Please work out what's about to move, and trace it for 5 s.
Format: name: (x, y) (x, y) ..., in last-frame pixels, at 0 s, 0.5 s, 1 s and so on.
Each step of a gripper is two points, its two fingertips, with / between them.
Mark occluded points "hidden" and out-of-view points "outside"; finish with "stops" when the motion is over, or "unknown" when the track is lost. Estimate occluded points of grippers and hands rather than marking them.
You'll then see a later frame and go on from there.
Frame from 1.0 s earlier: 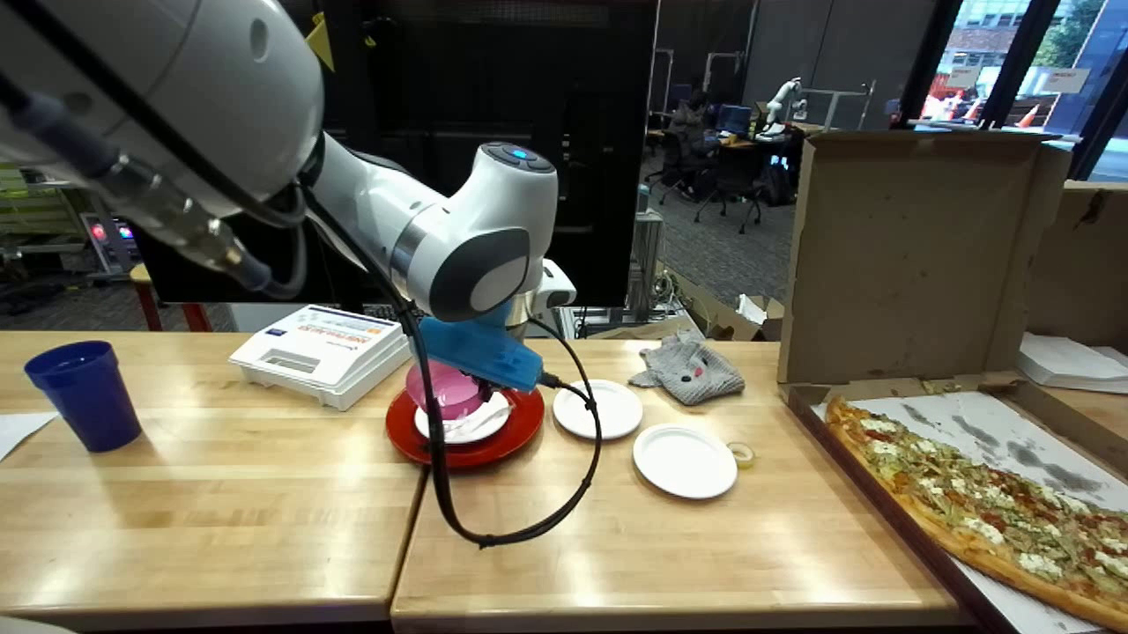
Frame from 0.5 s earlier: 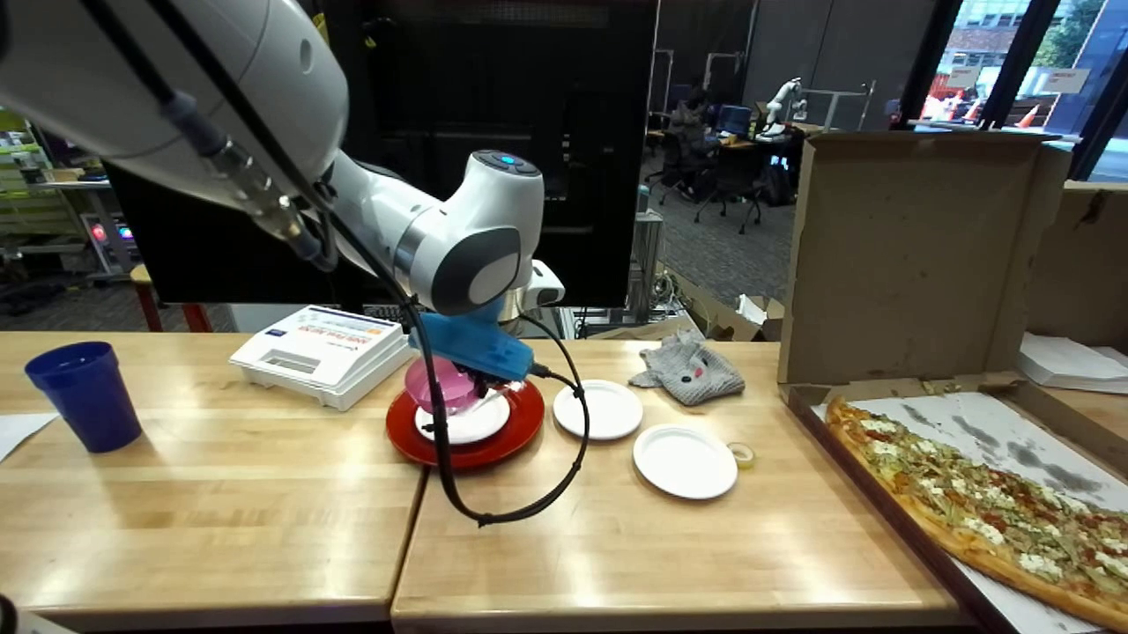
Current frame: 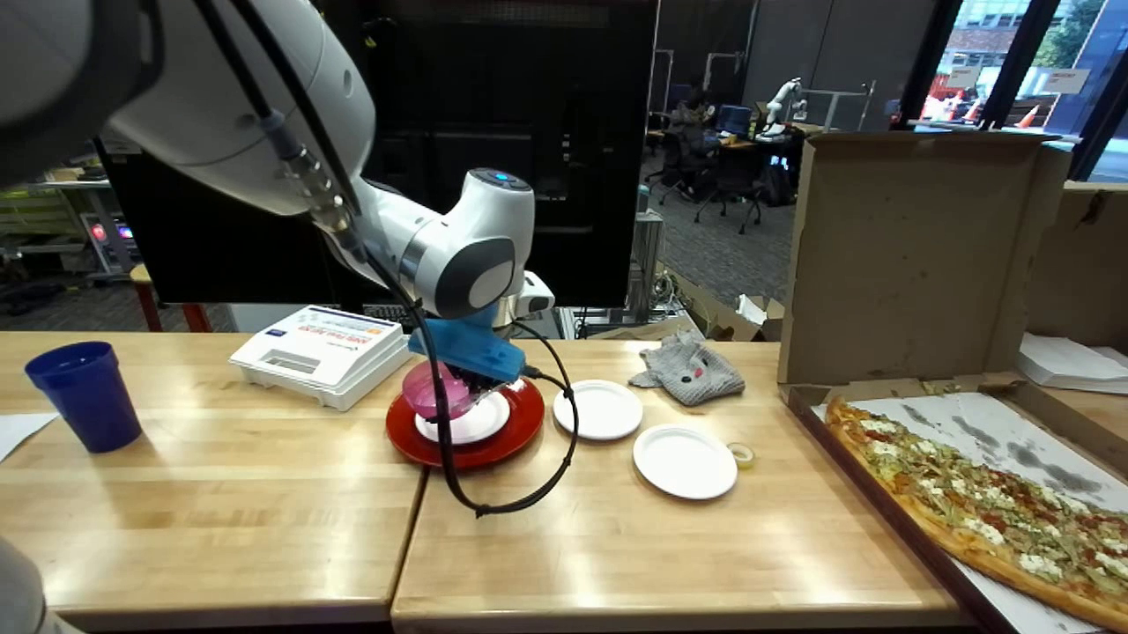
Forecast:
pink bowl: (439, 391) (449, 401) (457, 411) stops
gripper: (475, 401)/(473, 401) (480, 406)/(478, 405) (496, 409)/(471, 400) (512, 408)/(464, 390) (524, 423)/(474, 402) (529, 445)/(481, 412) (557, 437)/(509, 404) (547, 436)/(501, 402) (516, 436)/(476, 393) (492, 434)/(459, 386) (479, 395)/(454, 345)

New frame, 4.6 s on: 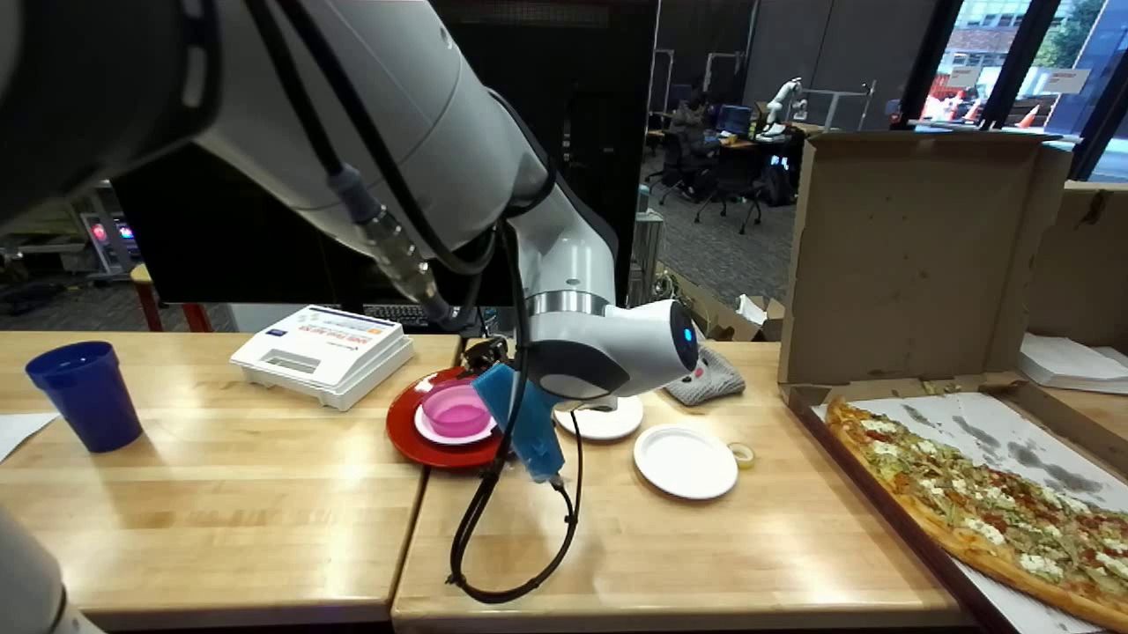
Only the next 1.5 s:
gripper: (490, 427)/(459, 379) (476, 387)/(453, 336) (475, 358)/(455, 307) (475, 345)/(457, 293)

